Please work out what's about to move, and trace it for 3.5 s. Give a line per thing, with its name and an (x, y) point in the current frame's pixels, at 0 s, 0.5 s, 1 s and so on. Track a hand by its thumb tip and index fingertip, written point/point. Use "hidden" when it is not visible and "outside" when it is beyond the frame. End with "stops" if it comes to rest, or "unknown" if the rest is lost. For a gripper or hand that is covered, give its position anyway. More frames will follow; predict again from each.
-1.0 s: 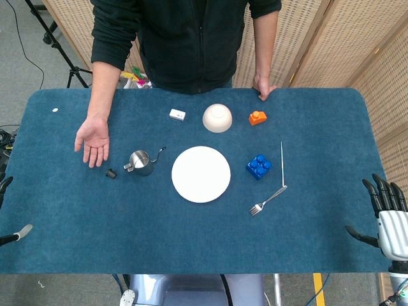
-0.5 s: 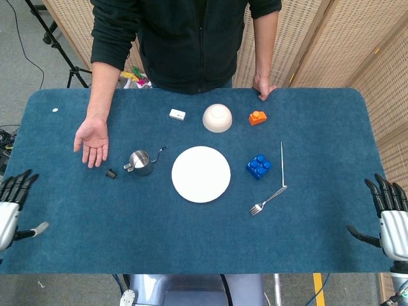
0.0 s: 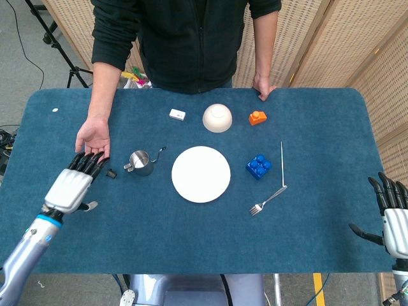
small steel gooseneck kettle: (142, 163) (142, 163) (142, 163) (142, 162) (140, 160) (118, 150) (94, 151) (90, 151)
left robot hand: (97, 203)/(109, 158) (138, 180)/(151, 138) (143, 179)/(152, 142) (145, 175)/(149, 149) (143, 170)/(147, 147) (124, 162)/(129, 136) (96, 164)/(99, 135) (92, 166)/(92, 124)

